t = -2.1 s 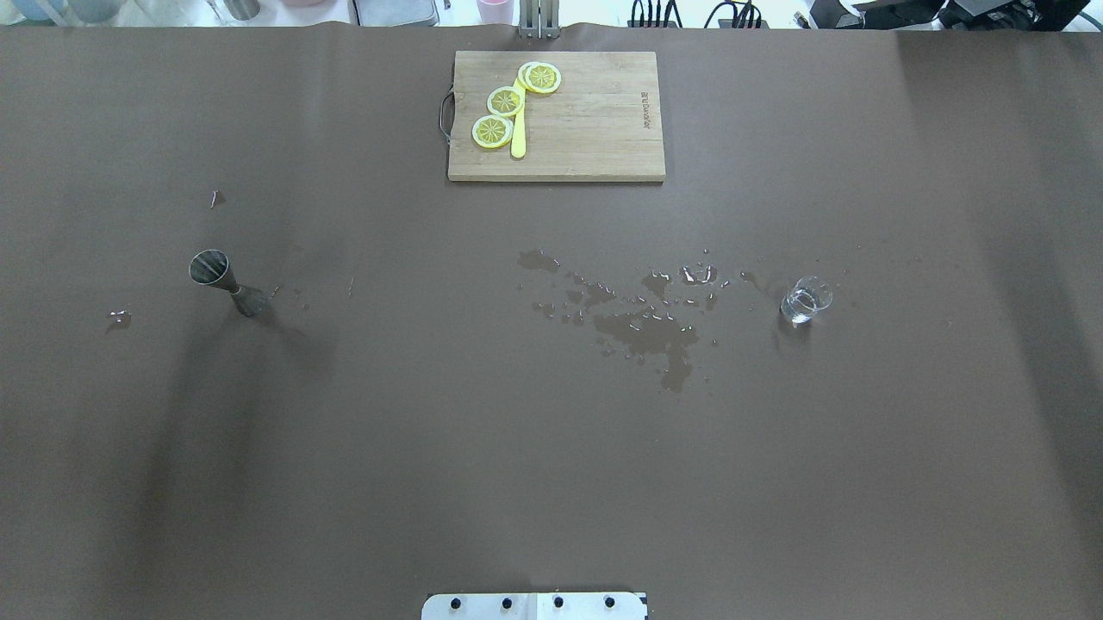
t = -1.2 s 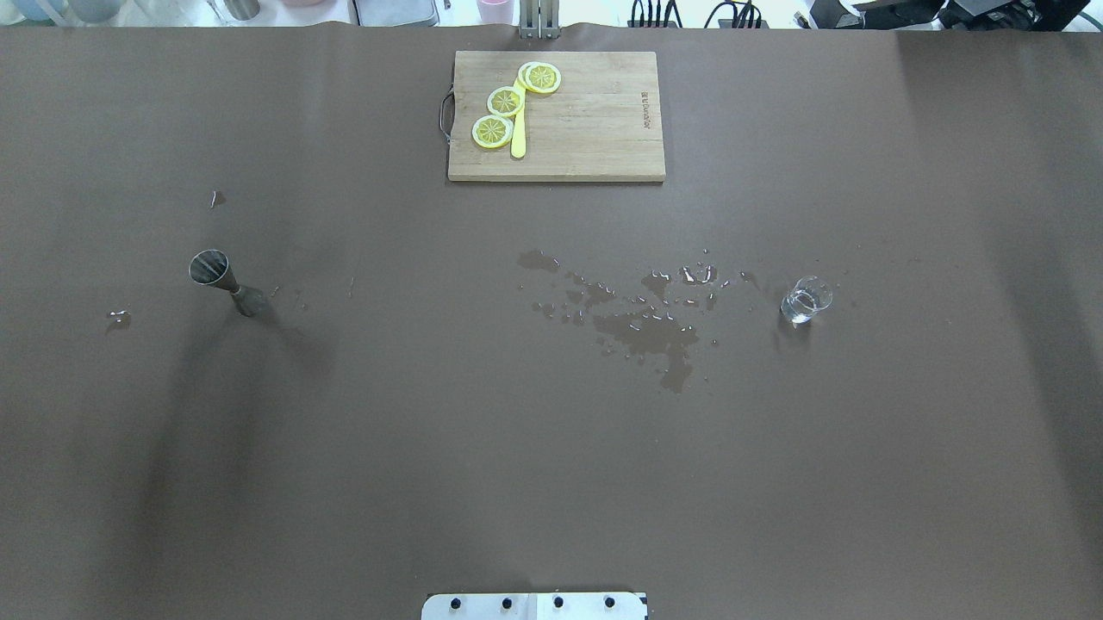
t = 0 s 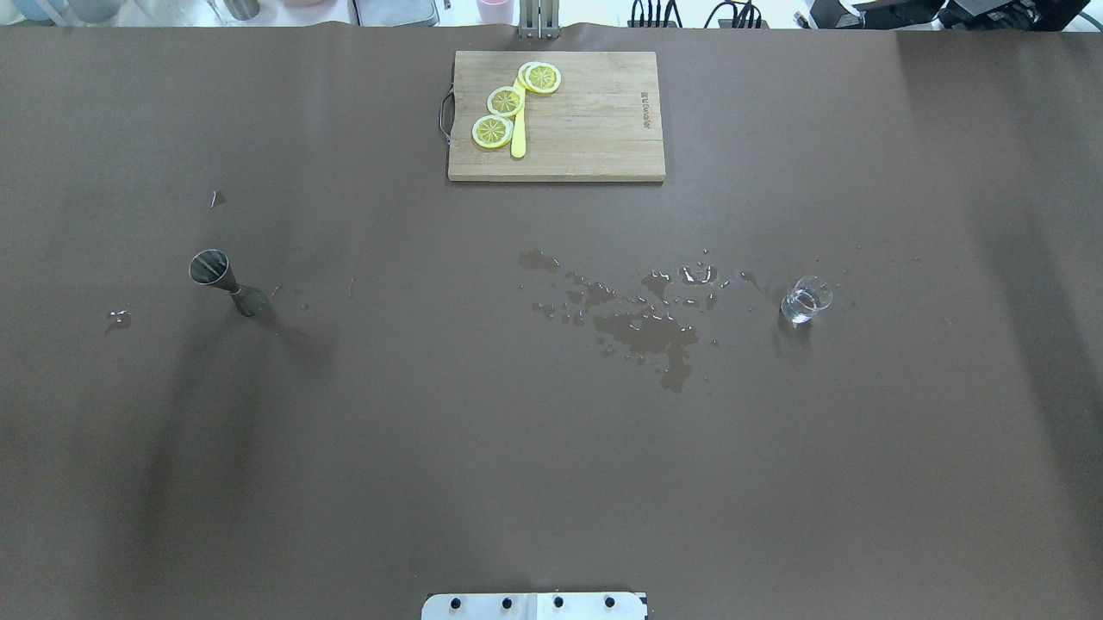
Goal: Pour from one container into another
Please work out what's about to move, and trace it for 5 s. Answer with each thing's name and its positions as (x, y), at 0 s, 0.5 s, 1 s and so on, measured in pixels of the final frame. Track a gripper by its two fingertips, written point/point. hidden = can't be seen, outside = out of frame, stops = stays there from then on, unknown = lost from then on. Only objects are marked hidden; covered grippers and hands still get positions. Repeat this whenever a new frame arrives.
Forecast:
robot's left gripper: outside outside outside outside outside outside outside/(10, 169) (43, 219)/(117, 199) (90, 258)/(164, 251) (116, 311)/(189, 311) (148, 329)/(216, 332)
robot's right gripper: outside outside outside outside outside (1099, 211)/outside (1072, 232)/(1090, 194) (1042, 253)/(1053, 208) (1011, 282)/(1015, 229) (959, 314)/(964, 258) (924, 314)/(928, 253)

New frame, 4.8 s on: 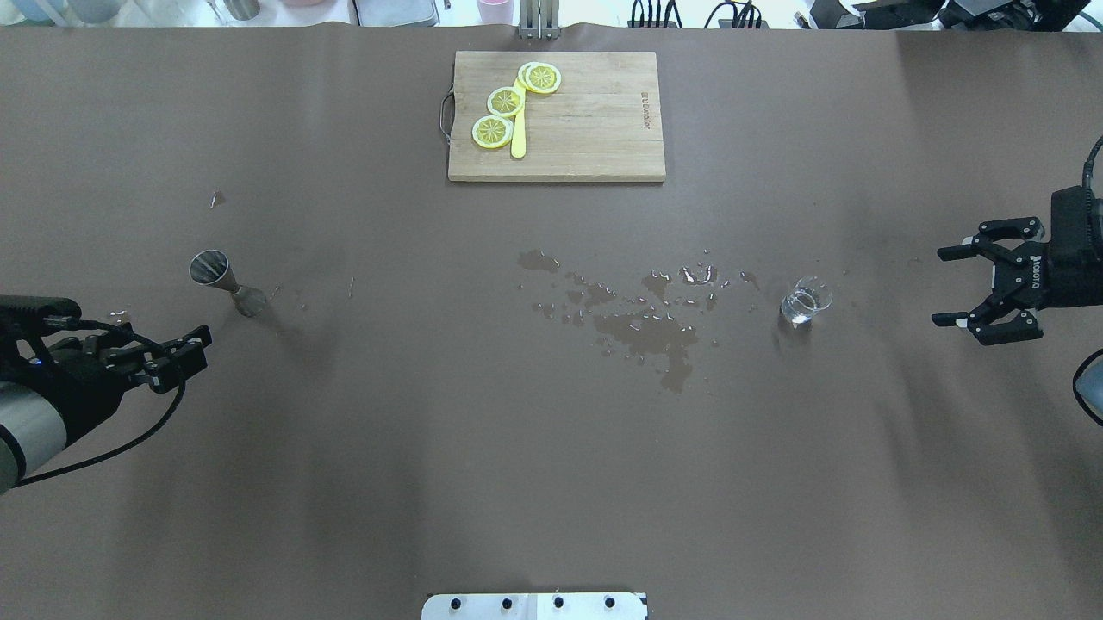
robot's left gripper: (136, 328)/(208, 331) (191, 326)/(252, 329) (192, 313)/(252, 316) (202, 290)/(262, 290) (205, 265)/(265, 262) (200, 258)/(260, 255) (195, 261)/(253, 257) (195, 256)/(254, 253) (200, 255)/(258, 252) (206, 260)/(264, 256) (214, 272)/(271, 269)
robot's right gripper: (934, 317)/(940, 257) (907, 303)/(911, 241) (905, 303)/(908, 240) (903, 309)/(902, 244) (903, 325)/(896, 261) (888, 327)/(879, 265) (876, 328)/(865, 266) (863, 328)/(851, 268) (849, 332)/(838, 274) (834, 330)/(824, 273) (824, 326)/(814, 269)

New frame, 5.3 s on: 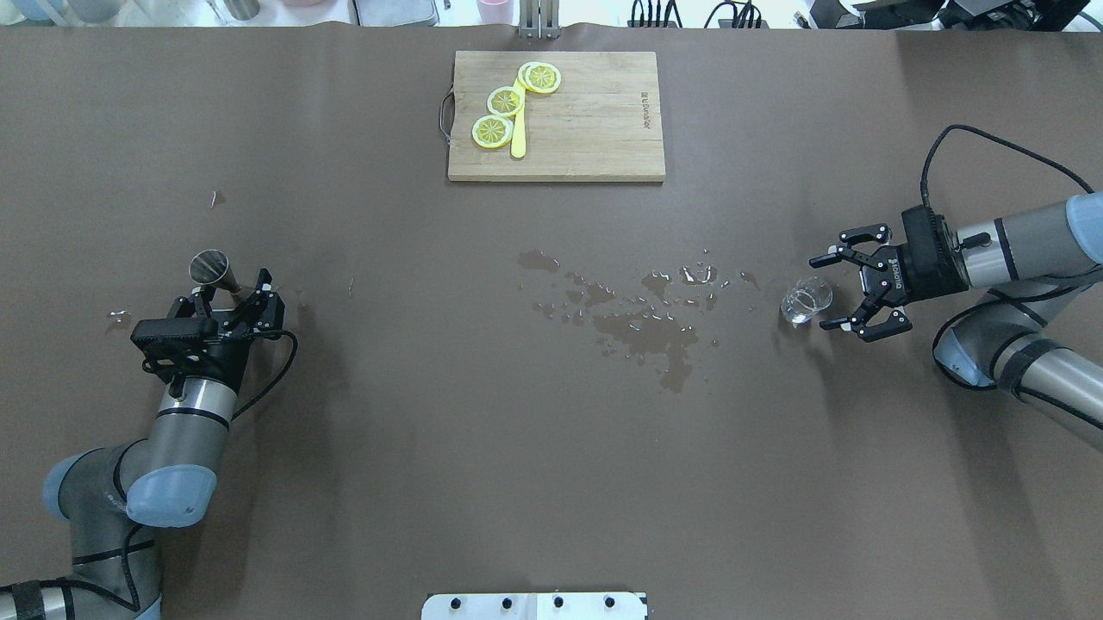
steel jigger: (227, 284) (227, 281) (223, 252) (292, 217) (380, 220) (467, 243) (494, 243) (532, 234) (567, 238) (598, 255) (628, 271)
small clear glass measuring cup: (805, 301) (805, 301) (805, 301) (805, 301) (805, 302) (805, 303) (806, 302) (820, 273) (827, 246) (825, 222) (824, 199)
robot's left gripper: (216, 274)/(269, 272) (239, 269)/(255, 269) (231, 248)/(248, 249) (291, 207)/(307, 211) (405, 224)/(419, 232) (478, 249)/(490, 258) (504, 248)/(516, 258) (530, 225)/(543, 234) (568, 234)/(581, 244) (595, 258)/(607, 269) (637, 272)/(648, 284)
robot's right gripper: (820, 324)/(811, 267) (812, 324)/(804, 267) (807, 326)/(799, 272) (803, 328)/(796, 276) (800, 330)/(793, 280) (795, 325)/(791, 290) (795, 320)/(791, 291) (803, 299)/(800, 269) (816, 266)/(814, 234) (806, 238)/(806, 206) (811, 224)/(809, 189)

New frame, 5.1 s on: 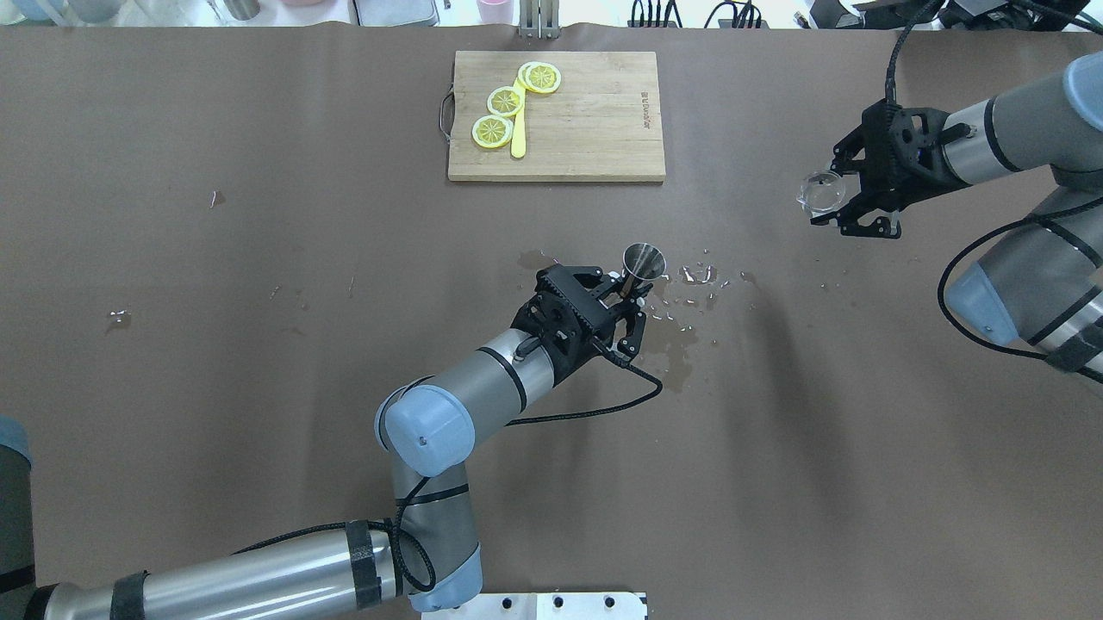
steel jigger: (636, 276) (636, 276) (632, 272) (627, 266) (623, 262) stops
small clear glass measuring cup: (824, 193) (819, 197) (808, 203) (790, 204) (767, 203) (745, 202) (727, 201) (711, 204) (697, 210) (689, 210) (683, 211)
robot's left gripper: (640, 273)/(651, 285) (640, 274)/(652, 286) (635, 269)/(646, 280) (628, 262)/(639, 274) (621, 256)/(633, 267) stops
robot's right gripper: (814, 221)/(811, 187) (814, 226)/(809, 192) (810, 231)/(804, 197) (779, 247)/(772, 212) (766, 259)/(759, 223) (749, 248)/(743, 212) (732, 239)/(727, 203) (720, 245)/(715, 208) (709, 247)/(703, 209) (701, 245)/(695, 208) (701, 246)/(695, 209)

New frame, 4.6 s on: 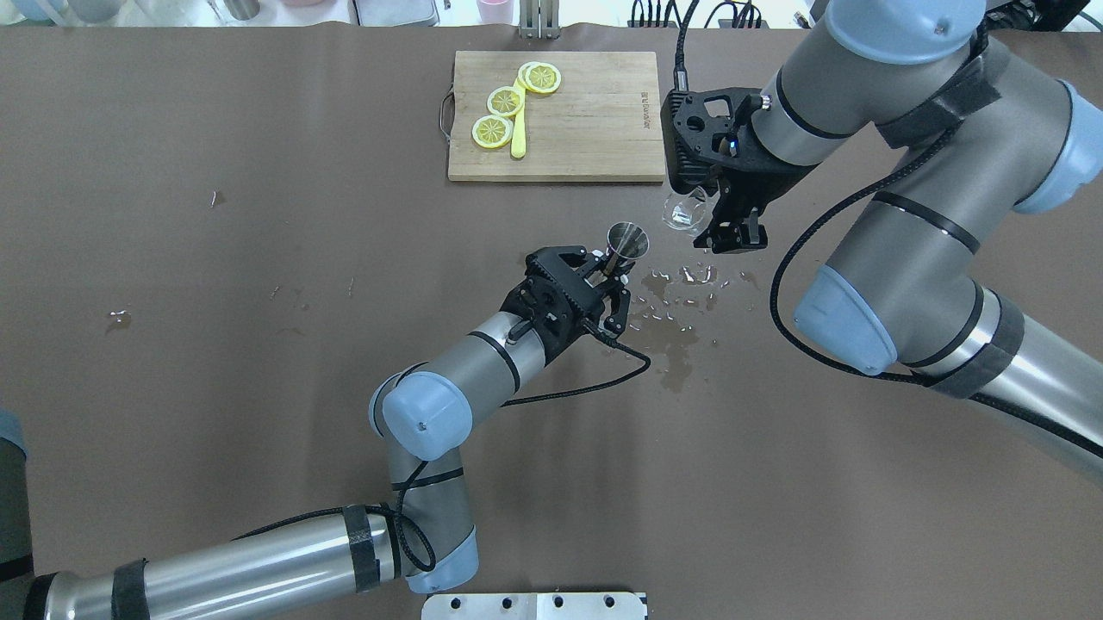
small clear glass measuring cup: (688, 210) (682, 211) (679, 213) (680, 218) (680, 222) (680, 230) (679, 232) (677, 232) (669, 226) (658, 218) (657, 215)
robot's right gripper: (701, 245)/(695, 208) (700, 247)/(694, 209) (692, 250)/(687, 212) (692, 255)/(688, 218) (695, 259)/(691, 221) (696, 268)/(692, 232) (697, 270)/(694, 233) (695, 268)/(692, 232) (691, 266)/(689, 230) (680, 257)/(678, 222) (680, 255)/(678, 219)

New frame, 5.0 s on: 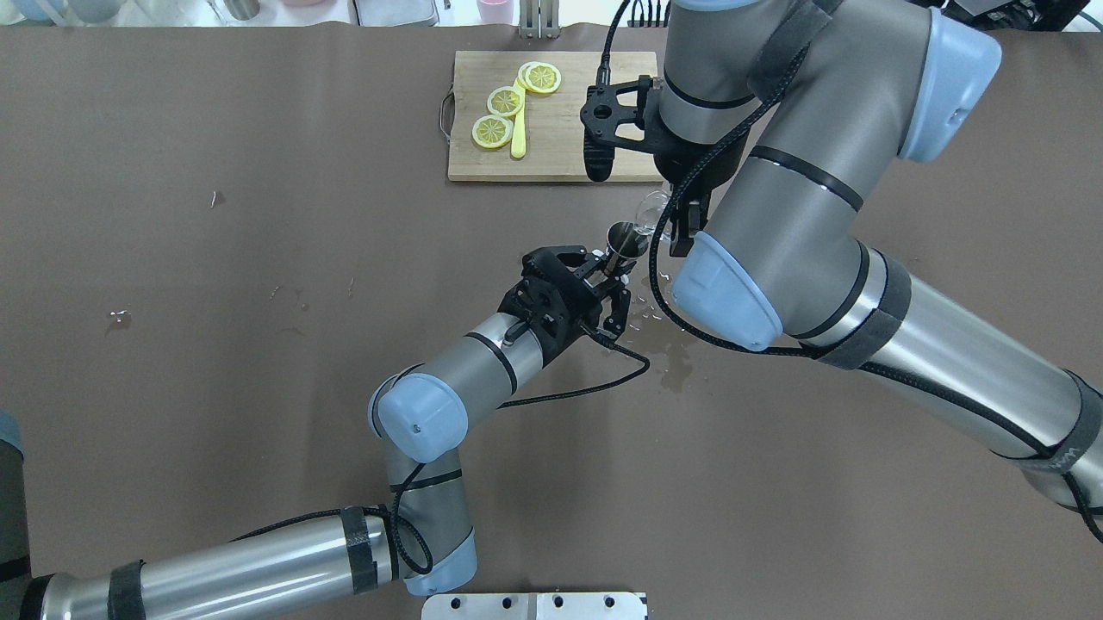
steel jigger: (619, 255) (619, 255) (619, 255) (619, 255) (619, 255) (619, 255) (619, 254) (619, 253) (604, 247) (576, 234) (536, 222)
small clear glass measuring cup: (657, 215) (658, 218) (660, 223) (662, 227) (662, 229) (662, 229) (667, 226) (673, 223) (696, 221) (736, 217) (769, 212)
robot's left gripper: (623, 250)/(635, 262) (623, 250)/(635, 261) (624, 250)/(636, 261) (624, 250)/(636, 261) (624, 249)/(636, 261) (624, 250)/(636, 261) (624, 250)/(636, 261) (624, 250)/(636, 261) (620, 250)/(631, 261) (599, 245)/(611, 256) (543, 213)/(555, 224)
robot's right gripper: (680, 255)/(678, 220) (683, 257)/(682, 221) (686, 261)/(686, 225) (685, 265)/(684, 229) (684, 266)/(683, 230) (684, 266)/(683, 230) (684, 264)/(682, 228) (685, 262)/(684, 225) (730, 266)/(727, 228) (764, 258)/(761, 220) (776, 252)/(772, 215)

